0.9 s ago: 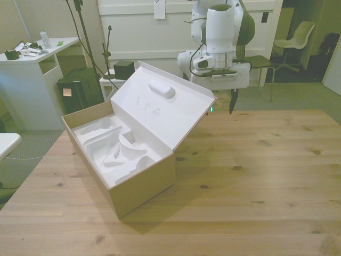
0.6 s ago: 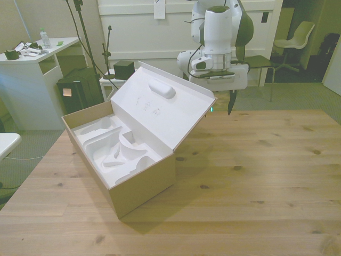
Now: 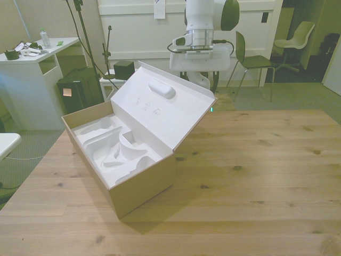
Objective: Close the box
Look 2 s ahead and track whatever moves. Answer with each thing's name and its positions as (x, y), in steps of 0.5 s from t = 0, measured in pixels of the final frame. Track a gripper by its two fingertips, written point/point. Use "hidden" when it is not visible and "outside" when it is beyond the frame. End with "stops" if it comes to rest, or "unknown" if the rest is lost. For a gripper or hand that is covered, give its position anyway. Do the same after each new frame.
cardboard box with hinged lid: (136, 136) (133, 133) (126, 132) (122, 136) (119, 148)
robot gripper: (184, 95)/(213, 94) (159, 78)/(187, 78) (123, 63)/(144, 62) (109, 64)/(127, 61) (125, 74)/(145, 72)

